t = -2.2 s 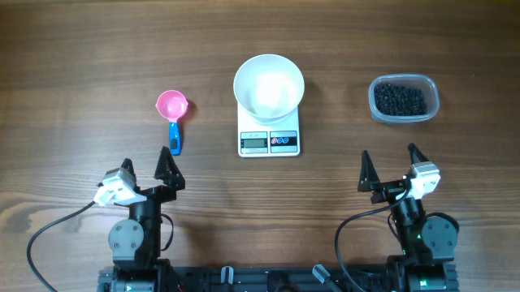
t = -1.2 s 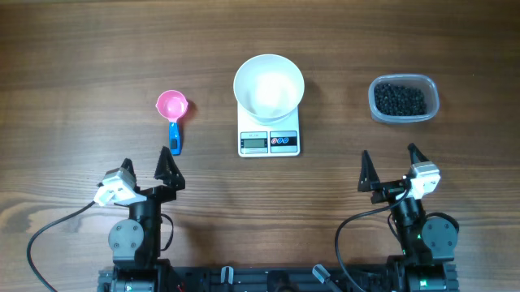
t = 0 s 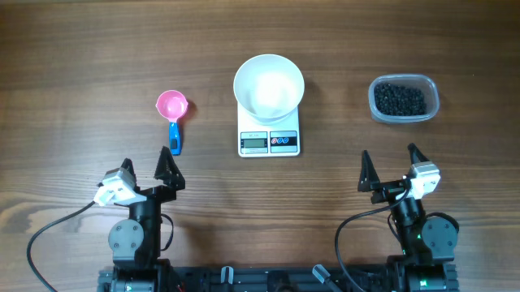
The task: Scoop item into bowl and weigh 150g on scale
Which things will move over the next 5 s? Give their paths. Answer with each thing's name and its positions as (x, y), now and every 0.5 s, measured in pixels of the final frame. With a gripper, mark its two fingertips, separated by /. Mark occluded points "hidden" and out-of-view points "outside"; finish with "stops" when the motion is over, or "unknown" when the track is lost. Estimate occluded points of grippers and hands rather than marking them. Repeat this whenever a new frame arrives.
robot's left gripper: (131, 160)/(166, 150) (127, 157)/(162, 147) (83, 151)/(125, 139) (96, 104)/(143, 85) (133, 117)/(162, 106) (151, 133)/(187, 121) (153, 133)/(189, 122) (153, 132)/(189, 121) (155, 132)/(189, 120) (172, 130)/(185, 126) (172, 130)/(187, 126)

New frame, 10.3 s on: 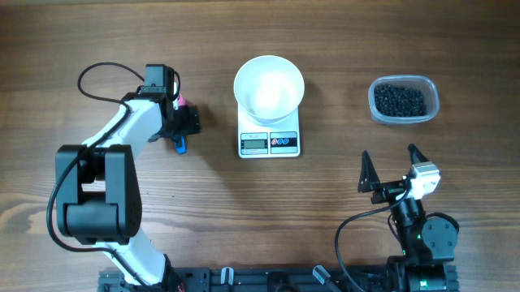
pink scoop with blue handle: (173, 115) (171, 109) (169, 100) (168, 85) (168, 87) (170, 87) (180, 102) (188, 116) stops
robot's left gripper: (165, 132)/(195, 126) (175, 128)/(181, 127) (171, 106)/(173, 106) (180, 95)/(182, 94) (180, 95)/(182, 94) (179, 98)/(181, 96) (183, 98)/(187, 96) (178, 128)/(203, 119) (174, 126)/(211, 114) (188, 136)/(208, 127) (186, 133)/(199, 127)
robot's right gripper: (365, 152)/(409, 146) (365, 152)/(409, 146) (366, 152)/(409, 146) (366, 152)/(409, 146) (366, 152)/(409, 146) (366, 152)/(409, 146) (365, 151)/(400, 149) (359, 153)/(383, 164) (347, 132)/(382, 130) (325, 137)/(353, 137) (324, 138)/(353, 136)

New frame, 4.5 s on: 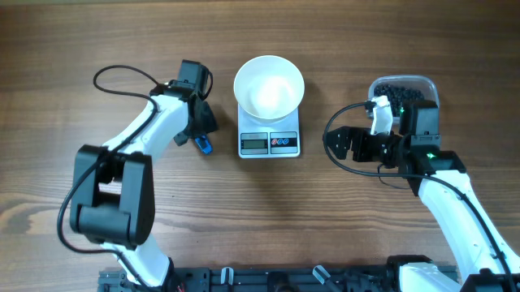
pink scoop with blue handle: (190, 118) (190, 118) (190, 119) (187, 131) (184, 138) (184, 138) (186, 144) (189, 143) (191, 139) (188, 111) (208, 86)
robot's left gripper: (188, 136)/(208, 127) (186, 133)/(199, 127) (191, 133)/(199, 129) (175, 105)/(181, 98) (185, 144)/(203, 134) (189, 134)/(202, 129) (192, 140)/(201, 137) (182, 129)/(202, 121) (189, 152)/(199, 147) (191, 142)/(196, 139) (219, 88)/(220, 85)
robot's right gripper: (325, 137)/(353, 137) (324, 138)/(353, 136) (326, 133)/(353, 131) (324, 126)/(344, 118) (324, 140)/(347, 139) (321, 142)/(344, 143) (322, 141)/(345, 143) (323, 141)/(347, 143) (323, 140)/(348, 142) (322, 136)/(346, 137) (249, 136)/(267, 126)

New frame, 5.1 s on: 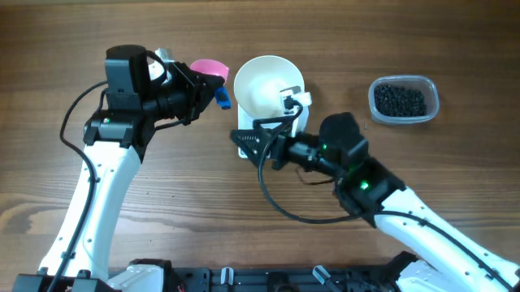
pink scoop with blue handle: (213, 82) (237, 56) (273, 44) (328, 54) (383, 64) hidden (418, 104) stops
robot's left gripper: (222, 84)/(223, 81) (255, 58)/(255, 58) (258, 49)/(258, 49) (256, 49)/(260, 46) (224, 56)/(253, 57) (223, 80)/(252, 78) (222, 82)/(252, 81) (221, 82)/(251, 81) (216, 93)/(248, 88) stops
robot's right gripper: (234, 133)/(254, 123) (233, 96)/(238, 103) (247, 74)/(248, 79) (249, 75)/(250, 76) (357, 75)/(358, 76) (429, 95)/(432, 95) (420, 105)/(423, 104) (411, 86)/(436, 81) (450, 82)/(490, 105) (425, 149)/(427, 166) (431, 140)/(425, 153)

